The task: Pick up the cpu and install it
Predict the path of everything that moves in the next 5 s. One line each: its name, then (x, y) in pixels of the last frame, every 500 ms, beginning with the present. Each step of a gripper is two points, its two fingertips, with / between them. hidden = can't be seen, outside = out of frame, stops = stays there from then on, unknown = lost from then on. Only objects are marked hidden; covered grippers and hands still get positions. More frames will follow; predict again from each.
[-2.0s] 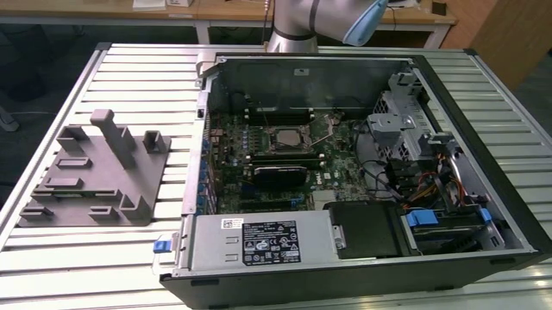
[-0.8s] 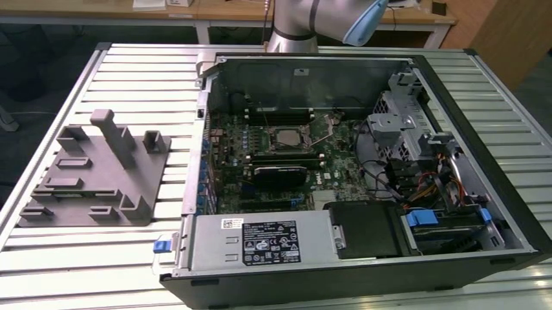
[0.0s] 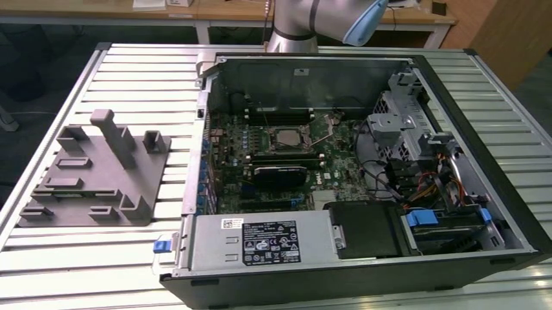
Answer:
gripper: outside outside outside outside outside outside outside outside outside (305, 1)/outside (304, 4)/outside

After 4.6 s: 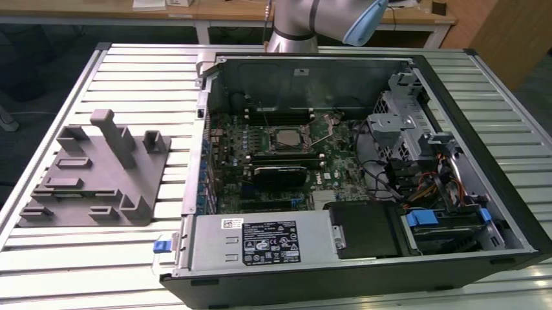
gripper: (304, 2)/outside (304, 5)/outside (304, 8)/outside (303, 12)/outside (303, 16)/outside (302, 20)/outside (302, 25)/(295, 4) (302, 29)/(295, 8) (301, 35)/(295, 13) (301, 40)/(294, 18) (300, 45)/(294, 24)

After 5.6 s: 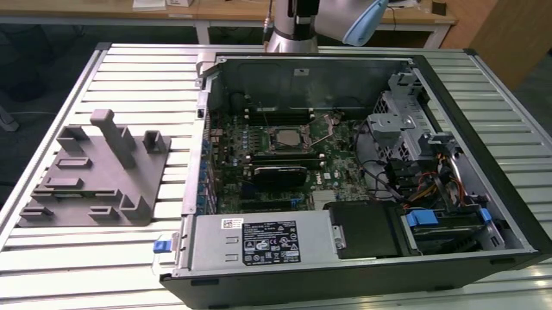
gripper: (299, 52)/(293, 30) (299, 57)/(293, 35) (298, 62)/(293, 40) (298, 67)/(292, 45) (297, 72)/(292, 50) (297, 77)/(291, 54) (296, 82)/(291, 59) (296, 87)/(290, 64) (295, 91)/(290, 68) (295, 95)/(290, 73) (294, 99)/(289, 77)

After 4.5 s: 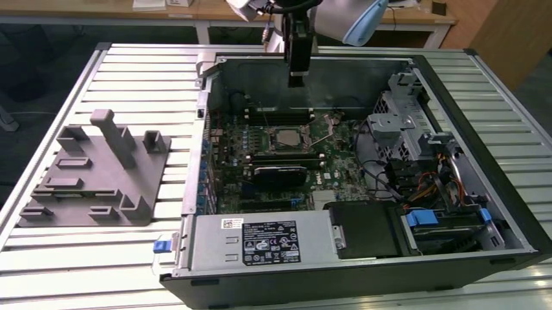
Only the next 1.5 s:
gripper: (295, 95)/(290, 73) (294, 99)/(289, 77) (294, 103)/(289, 81) (293, 108)/(289, 85)

